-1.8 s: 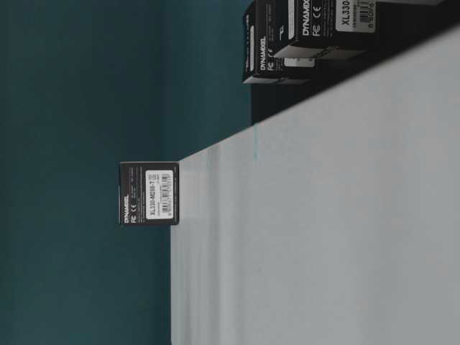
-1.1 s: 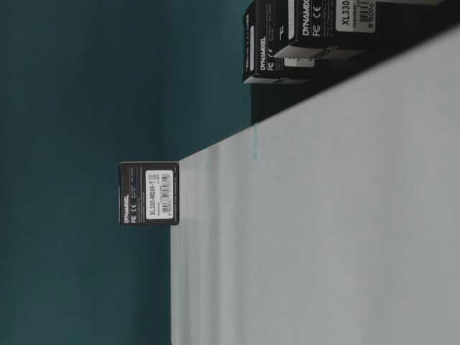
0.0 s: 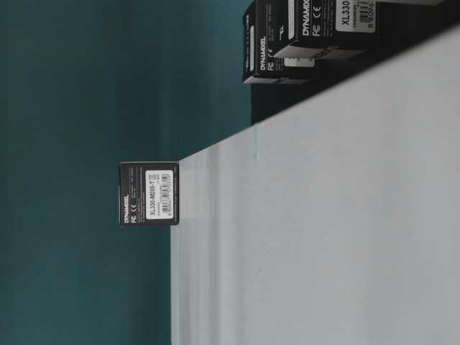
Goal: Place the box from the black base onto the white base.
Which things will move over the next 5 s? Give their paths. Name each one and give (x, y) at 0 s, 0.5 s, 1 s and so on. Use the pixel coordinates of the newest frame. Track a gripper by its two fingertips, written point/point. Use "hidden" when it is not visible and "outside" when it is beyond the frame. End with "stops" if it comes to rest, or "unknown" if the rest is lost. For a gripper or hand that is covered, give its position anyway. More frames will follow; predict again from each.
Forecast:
black Dynamixel box: (279, 42) (279, 42) (279, 43) (278, 48) (278, 45) (229, 44) (175, 55) (112, 115) (117, 177) (146, 200) (151, 201)
black robot gripper: outside outside (305, 7)/(275, 17) (304, 35)/(278, 46) (303, 39)/(285, 47) (254, 39)/(239, 46) (200, 51)/(188, 57) (137, 114)/(130, 118) (144, 174)/(138, 175) (173, 195)/(165, 195) (179, 197)/(170, 196)

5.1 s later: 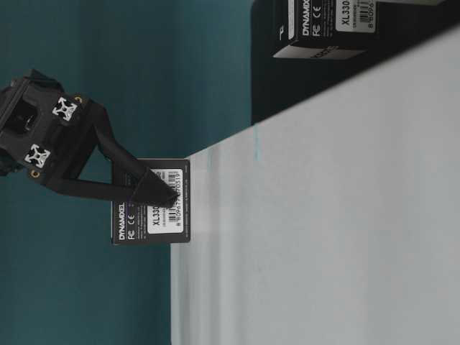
black robot gripper: (179, 197)/(170, 196) (192, 190)/(170, 190) (152, 158)/(140, 161) (114, 118)/(109, 124) (89, 78)/(87, 84) (73, 43)/(73, 47) (58, 7)/(59, 11) outside outside outside (55, 1)/(57, 6)

